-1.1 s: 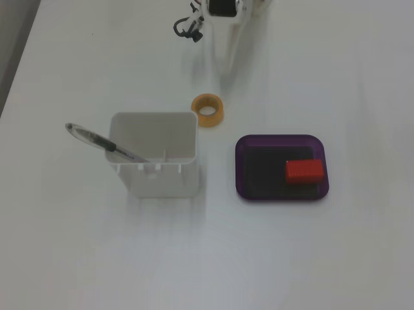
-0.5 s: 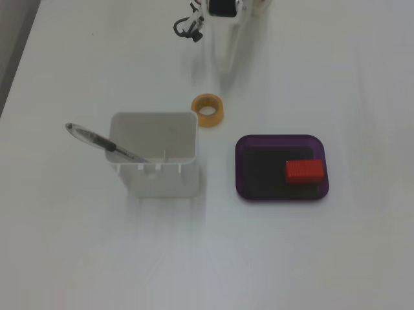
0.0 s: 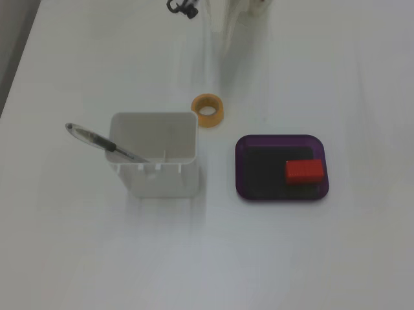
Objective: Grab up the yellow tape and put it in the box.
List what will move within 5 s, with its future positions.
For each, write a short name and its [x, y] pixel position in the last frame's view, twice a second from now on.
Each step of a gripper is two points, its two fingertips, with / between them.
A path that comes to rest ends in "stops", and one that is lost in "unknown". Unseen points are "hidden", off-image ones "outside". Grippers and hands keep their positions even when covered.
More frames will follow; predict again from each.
yellow tape roll: [208, 110] [208, 110] [208, 110] [208, 110] [208, 110] [217, 98] [260, 68] [276, 101] [261, 142] [259, 152] [257, 152]
gripper: [219, 51]/[219, 51] [222, 69]/[217, 80] [219, 80]/[213, 95] [220, 85]/[215, 100] [220, 90]/[215, 104] [221, 89]/[221, 92] [259, 68]/[259, 68] [276, 98]/[276, 98] [265, 135]/[265, 136] [258, 146]/[258, 146] [259, 145]/[259, 145]

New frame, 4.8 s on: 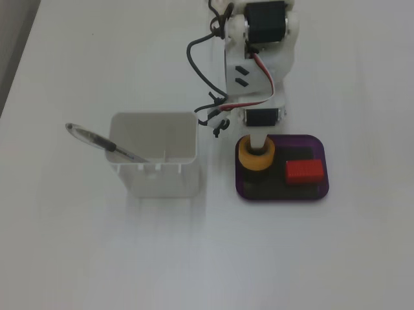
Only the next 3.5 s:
gripper: [259, 146]/[259, 146] [258, 139]/[258, 140] [262, 133]/[263, 147] [271, 30]/[270, 30] outside [249, 50]/[248, 52] [248, 64]/[247, 68] [248, 65]/[248, 66]

